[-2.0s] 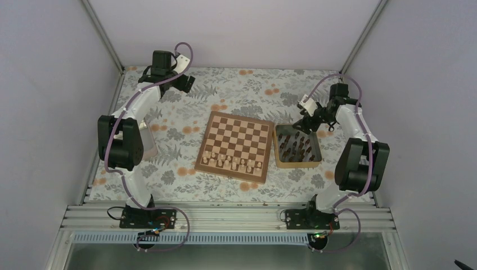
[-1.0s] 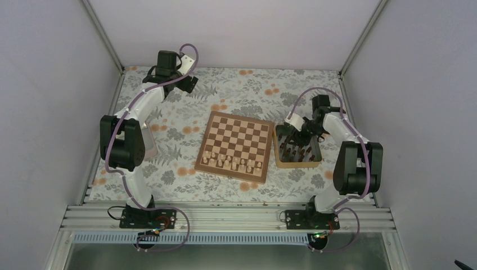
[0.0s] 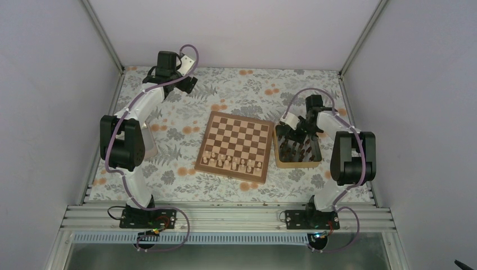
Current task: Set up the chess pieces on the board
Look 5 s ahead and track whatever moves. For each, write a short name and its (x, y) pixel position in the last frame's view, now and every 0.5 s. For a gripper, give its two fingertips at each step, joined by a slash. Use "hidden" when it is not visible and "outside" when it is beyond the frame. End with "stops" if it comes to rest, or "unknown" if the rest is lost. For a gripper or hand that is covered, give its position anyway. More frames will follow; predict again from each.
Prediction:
dark chess piece: (283, 138) (283, 130) (268, 105) (243, 110) (246, 117) (246, 121) stops
robot's right gripper: (286, 138)/(288, 134) (290, 129)/(291, 127) (267, 100)/(268, 98) (240, 107)/(241, 105) (244, 115)/(245, 112) (244, 120)/(244, 118) (243, 121)/(243, 118) (243, 121)/(243, 118) (242, 122)/(243, 119) (242, 123)/(243, 117) (249, 114)/(251, 106)

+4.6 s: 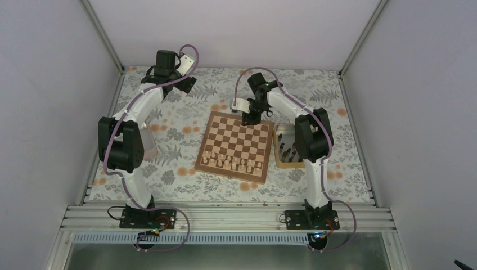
dark chess piece: hidden hidden (300, 147) (300, 147) (300, 147) (298, 144) (283, 126) (269, 110) (260, 117) (258, 122) (259, 125)
robot's right gripper: (243, 125)/(244, 118) (270, 107)/(272, 100) (300, 137)/(303, 133) (300, 144)/(303, 141) (300, 145)/(303, 142) (301, 145)/(303, 143) (303, 126)/(304, 125) (268, 110)/(269, 108) (258, 117)/(259, 115) (258, 122)/(258, 121) (259, 125)/(259, 123)

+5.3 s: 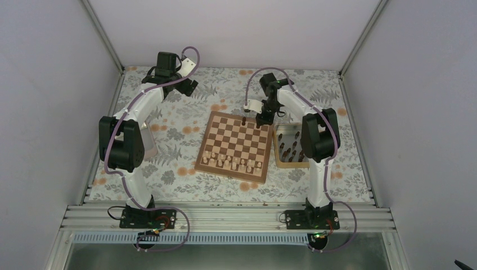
dark chess piece: (284, 154) (284, 154) (284, 154) (284, 154) (284, 154) (284, 154) (284, 154) (285, 152) (274, 112) (240, 106) (225, 112)
robot's right gripper: (258, 125)/(259, 123) (262, 123)/(264, 116) (300, 143)/(304, 138) (292, 152)/(296, 146) (285, 153)/(288, 148) (284, 154)/(287, 149) (284, 153)/(286, 150) (285, 151)/(285, 150) (280, 107)/(281, 106) (236, 101)/(236, 100) (226, 111)/(226, 110)

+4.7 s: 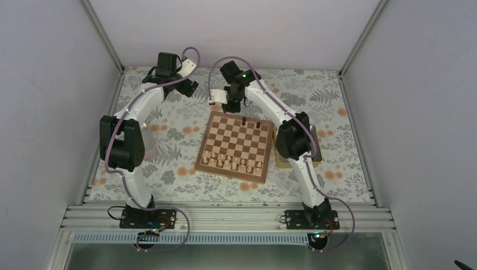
robot's right gripper: (226, 109)/(226, 108) (225, 113)/(225, 112) (224, 115)/(224, 114) (224, 117)/(224, 117) (223, 119)/(223, 118) (223, 119)/(223, 118) (224, 121)/(224, 118) (225, 120)/(225, 114) (280, 111)/(283, 106) (285, 142)/(287, 137) (281, 145)/(284, 140)

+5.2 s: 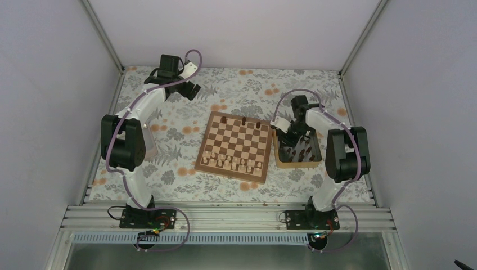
dark chess piece: (282, 146) (283, 143) (256, 97) (216, 108) (214, 112) (215, 114) (216, 116) stops
robot's right gripper: (281, 145)/(283, 141) (284, 142)/(285, 140) (258, 94)/(259, 92) (214, 108)/(214, 106) (214, 111)/(214, 109) (216, 116)/(216, 113) (217, 117)/(217, 115) (217, 119)/(217, 116) (217, 119)/(217, 114) (240, 96)/(241, 90) (302, 133)/(307, 128)

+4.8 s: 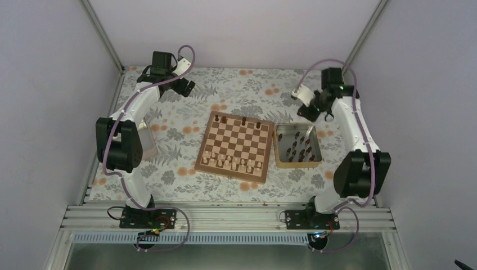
dark chess piece: (309, 150) (309, 150) (309, 150) (309, 150) (309, 141) (309, 126) (299, 121) (281, 123) (266, 125) (259, 118) (252, 117)
robot's left gripper: (178, 73)/(194, 86) (182, 75)/(198, 89) (184, 76)/(199, 90) stops
robot's right gripper: (298, 114)/(302, 108) (302, 146)/(306, 141) (306, 152)/(311, 147) (310, 150)/(315, 146) (309, 149)/(312, 146) (312, 137)/(314, 135) (285, 106)/(286, 104) (264, 112)/(265, 111) (267, 124)/(267, 122) (260, 113)/(261, 111) (251, 118)/(252, 116)

